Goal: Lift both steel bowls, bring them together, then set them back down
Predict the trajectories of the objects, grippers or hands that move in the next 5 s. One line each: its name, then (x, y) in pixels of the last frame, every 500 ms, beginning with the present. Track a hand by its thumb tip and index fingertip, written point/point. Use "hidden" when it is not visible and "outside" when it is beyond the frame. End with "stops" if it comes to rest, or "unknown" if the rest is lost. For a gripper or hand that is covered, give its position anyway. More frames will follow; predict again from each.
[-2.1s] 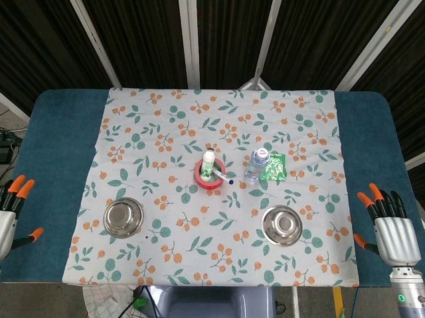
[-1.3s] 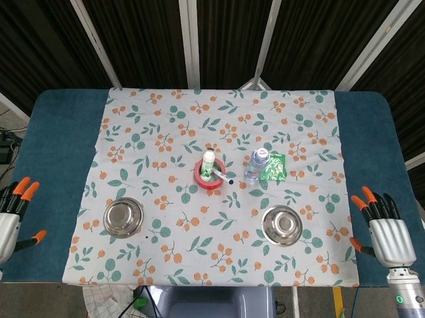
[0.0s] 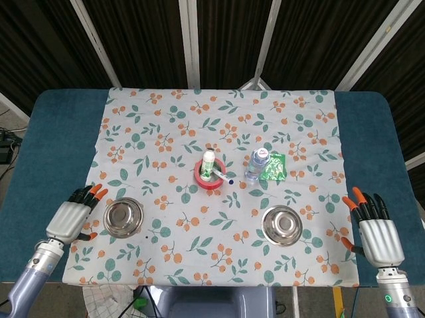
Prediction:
steel bowl: (123, 217) (123, 217) (123, 217) (123, 217) (122, 216) (119, 211) (114, 206) (102, 204) (89, 203) (84, 201) (91, 199)
left robot hand: (96, 234)/(107, 190) (118, 234)/(133, 194) (124, 236)/(140, 196) (125, 236)/(140, 197) (124, 235)/(137, 199) (121, 230)/(133, 195) (117, 226)/(127, 189) (106, 228)/(110, 185) (92, 229)/(94, 184) (89, 226)/(89, 180) (96, 224)/(97, 178)
right robot hand: (342, 238)/(343, 197) (345, 235)/(349, 195) (346, 234)/(350, 193) (347, 233)/(351, 193) (347, 233)/(351, 193) (346, 232)/(351, 193) (345, 231)/(351, 193) (340, 233)/(344, 196) (326, 248)/(325, 209) (306, 250)/(300, 213) (288, 246)/(281, 208)

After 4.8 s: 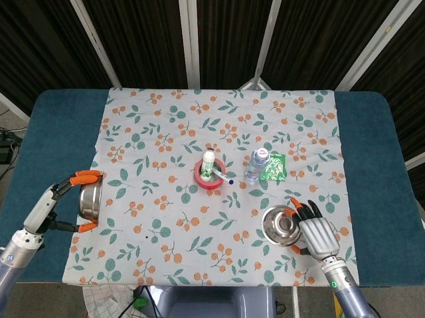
steel bowl: (92, 199) (91, 198) (91, 198) (91, 197) (92, 196) (90, 195) (91, 196) (96, 200) (102, 202) (111, 202) (129, 200)
steel bowl: (282, 225) (282, 225) (281, 227) (280, 228) (279, 227) (279, 227) (277, 228) (277, 213) (280, 191) (277, 185) (257, 187)
left robot hand: (96, 225)/(97, 178) (96, 224)/(97, 178) (97, 223)/(97, 177) (97, 222)/(97, 177) (98, 222)/(98, 176) (97, 221)/(96, 175) (97, 221)/(96, 175) (101, 226)/(103, 181) (105, 228)/(109, 182) (113, 227)/(115, 180) (129, 226)/(131, 178)
right robot hand: (292, 246)/(285, 210) (283, 246)/(274, 204) (281, 246)/(274, 205) (279, 245)/(273, 206) (279, 245)/(272, 206) (278, 246)/(271, 208) (276, 247)/(270, 209) (276, 233)/(274, 194) (278, 211)/(281, 168) (277, 210)/(274, 158) (258, 211)/(255, 160)

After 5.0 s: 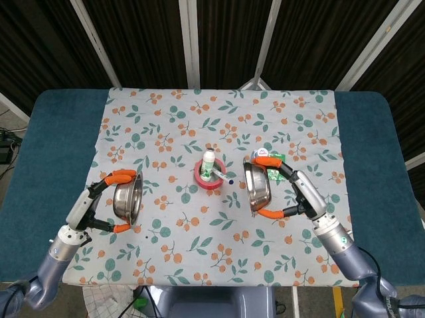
steel bowl: (129, 200) (155, 199) (167, 201) (182, 205) (191, 210) (189, 205) (175, 201) (177, 202) (187, 211) (188, 211) (161, 195)
steel bowl: (257, 187) (246, 193) (237, 197) (224, 204) (213, 207) (207, 219) (228, 200) (221, 205) (207, 215) (208, 211) (237, 191)
left robot hand: (129, 226)/(131, 178) (157, 224)/(160, 179) (169, 227)/(170, 182) (184, 232)/(185, 187) (194, 237)/(195, 193) (195, 231)/(192, 187) (181, 228)/(177, 185) (181, 229)/(178, 185) (193, 237)/(191, 193) (193, 237)/(191, 193) (165, 224)/(159, 180)
right robot hand: (258, 211)/(255, 160) (248, 216)/(244, 165) (239, 220)/(236, 170) (226, 228)/(223, 178) (216, 229)/(213, 180) (209, 242)/(206, 193) (230, 222)/(227, 174) (224, 228)/(220, 180) (211, 237)/(207, 190) (209, 234)/(206, 186) (240, 212)/(239, 166)

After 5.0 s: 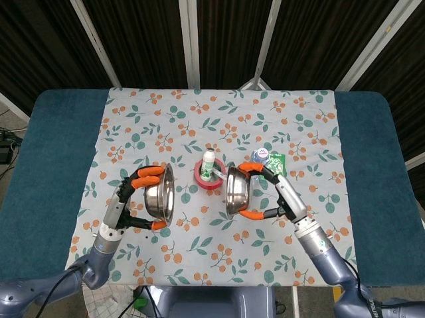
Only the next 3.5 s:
steel bowl: (161, 195) (152, 193) (141, 200) (138, 209) (143, 214) (149, 215) stops
steel bowl: (237, 191) (259, 194) (276, 205) (282, 217) (281, 219) (279, 219) stops
left robot hand: (165, 224)/(159, 180) (154, 218)/(160, 178) (142, 223)/(154, 185) (138, 230)/(152, 194) (143, 234)/(158, 199) (147, 236)/(167, 197) (151, 235)/(171, 194) (102, 231)/(113, 184)
right robot hand: (240, 212)/(239, 166) (265, 215)/(256, 174) (286, 226)/(268, 190) (291, 235)/(271, 202) (289, 236)/(270, 204) (289, 236)/(268, 203) (292, 238)/(268, 199) (309, 220)/(300, 180)

